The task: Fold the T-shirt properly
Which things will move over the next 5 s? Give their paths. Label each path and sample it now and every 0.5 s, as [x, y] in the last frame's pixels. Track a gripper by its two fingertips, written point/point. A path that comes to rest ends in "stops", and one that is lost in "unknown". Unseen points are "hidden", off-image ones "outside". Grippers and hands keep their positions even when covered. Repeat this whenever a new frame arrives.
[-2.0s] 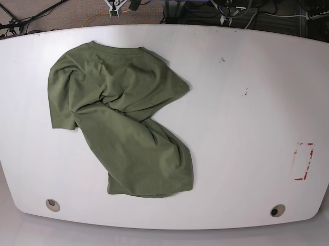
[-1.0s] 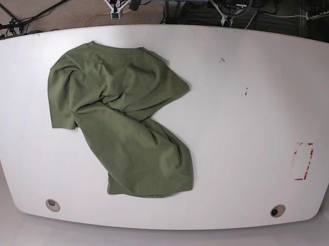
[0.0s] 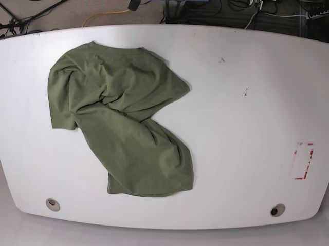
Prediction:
robot's left gripper: [259, 1]/outside [278, 9]/[259, 4] [307, 39]/[287, 36] [309, 55]/[286, 54] [308, 64]/[283, 65] [297, 89]/[272, 89] [293, 98]/[268, 98] [290, 104]/[264, 104] [284, 105]/[258, 104] [260, 133]/[235, 131] [224, 141]/[202, 141]
robot's right gripper: outside outside [106, 1]/[100, 1] [99, 43]/[93, 43] [89, 67]/[73, 66] [65, 70]/[51, 66] [61, 63]/[48, 59] [73, 59]/[61, 54] [81, 67]/[70, 63] [82, 66]/[82, 66] [82, 65]/[82, 65]

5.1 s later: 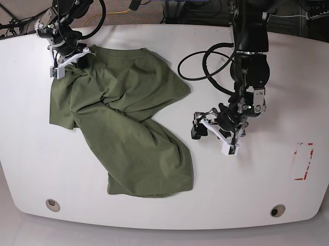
olive green T-shirt: [125, 117] [125, 117] [125, 117] [154, 110] [182, 103] [211, 96] [221, 84] [216, 80] [211, 81] stops
robot's left gripper: [219, 142]/[197, 142] [198, 146]/[177, 147] [184, 147]/[169, 149] [188, 146]/[188, 146] [239, 130]/[239, 131] [293, 94]/[293, 94] [304, 73]/[304, 73] [311, 68]/[297, 68] [315, 80]/[296, 77] [319, 120]/[298, 117] [311, 135]/[293, 135]
robot's right gripper: [82, 65]/[82, 65] [82, 65]/[82, 65] [82, 65]/[81, 65] [82, 67]/[81, 67] [103, 77]/[103, 77] [129, 78]/[128, 79] [141, 78]/[140, 78] [120, 77]/[119, 77] [119, 79]/[108, 84] [117, 91]/[102, 94] [125, 88]/[111, 91]

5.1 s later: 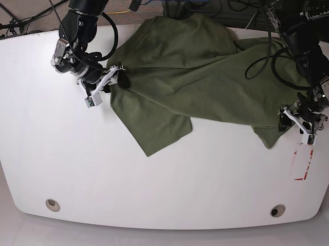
olive green T-shirt: [210, 81] [210, 81] [210, 81] [210, 81] [211, 80] [212, 79] [214, 78] [216, 77] [217, 76] [217, 76] [209, 82]
robot's left gripper: [303, 136]/[285, 134] [297, 139]/[280, 138] [299, 139]/[283, 139] [293, 137]/[276, 136] [290, 129]/[274, 126] [277, 129]/[277, 129] [302, 134]/[301, 134] [303, 126]/[303, 126] stops
robot's right gripper: [125, 88]/[112, 90] [124, 88]/[114, 90] [124, 88]/[114, 90] [125, 88]/[115, 90] [126, 88]/[115, 90] [126, 88]/[115, 90] [116, 90]/[116, 90] [116, 91]/[106, 94] [128, 92]/[112, 95] [145, 96]/[132, 99] [131, 92]/[130, 92]

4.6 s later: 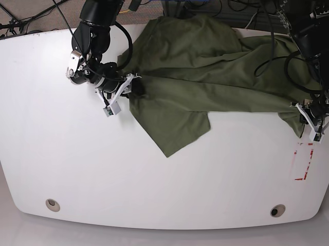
olive green T-shirt: [217, 76] [207, 83] [197, 90] [178, 128] [176, 185] [184, 204] [181, 181] [180, 145] [182, 119] [182, 106] [181, 100]
robot's left gripper: [304, 125]/[303, 125] [304, 127]/[304, 127] [299, 154]/[298, 154] [307, 190]/[306, 190] outside outside [318, 194]/[317, 194] [310, 136]/[310, 136] [307, 89]/[307, 89] [308, 77]/[307, 77] [310, 79]/[299, 74]
robot's right gripper: [142, 95]/[134, 97] [128, 93]/[128, 93] [102, 118]/[101, 118] [68, 164]/[67, 164] [49, 224]/[48, 224] outside [54, 192]/[54, 192] [70, 131]/[70, 131] [82, 79]/[82, 79] [87, 55]/[86, 55] [93, 54]/[80, 62]

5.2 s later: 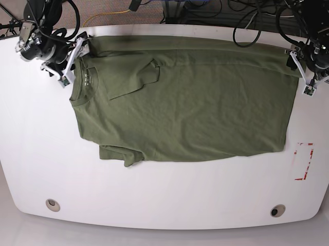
olive green T-shirt: [181, 99] [181, 99] [181, 99] [182, 99] [182, 99] [182, 98] [182, 98] [182, 98] [182, 99] [184, 123] [184, 171]
robot's left gripper: [314, 81]/[295, 73] [324, 107]/[304, 101] [327, 120]/[306, 115] outside/[308, 123] [312, 143]/[292, 142] [295, 143]/[275, 146] [287, 143]/[267, 147] [275, 146]/[262, 148] [271, 148]/[270, 148] [283, 169]/[282, 169] [312, 224]/[311, 224]
robot's right gripper: [95, 58]/[76, 68] [82, 101]/[64, 106] [91, 138]/[74, 139] [99, 135]/[84, 135] [98, 133]/[98, 133] [99, 133]/[98, 133] [99, 133]/[98, 133] [99, 133]/[98, 133] [98, 134]/[97, 134] [88, 156]/[87, 156] [60, 215]/[59, 215]

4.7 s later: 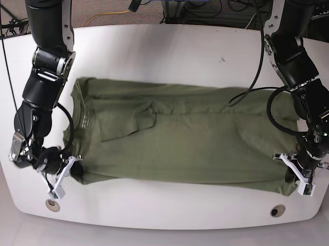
olive green T-shirt: [184, 135] [185, 190] [188, 215] [189, 173] [189, 133] [192, 123] [196, 120] [197, 117] stops
robot's left gripper: [291, 184]/[290, 184] [326, 245]/[324, 245] [325, 237]/[324, 237] [308, 171]/[307, 170] [301, 112]/[300, 112] [302, 95]/[301, 94] [309, 88]/[301, 85] [321, 98]/[299, 91] outside/[308, 105] outside/[312, 101] outside/[311, 101]
robot's right gripper: [80, 173]/[79, 173] [51, 238]/[50, 238] [48, 235]/[47, 235] [76, 161]/[75, 161] [83, 110]/[82, 111] [94, 90]/[93, 90] [101, 76]/[92, 82] [104, 81]/[89, 93] [129, 90]/[114, 103] [138, 97]/[122, 109] [138, 105]/[122, 116]

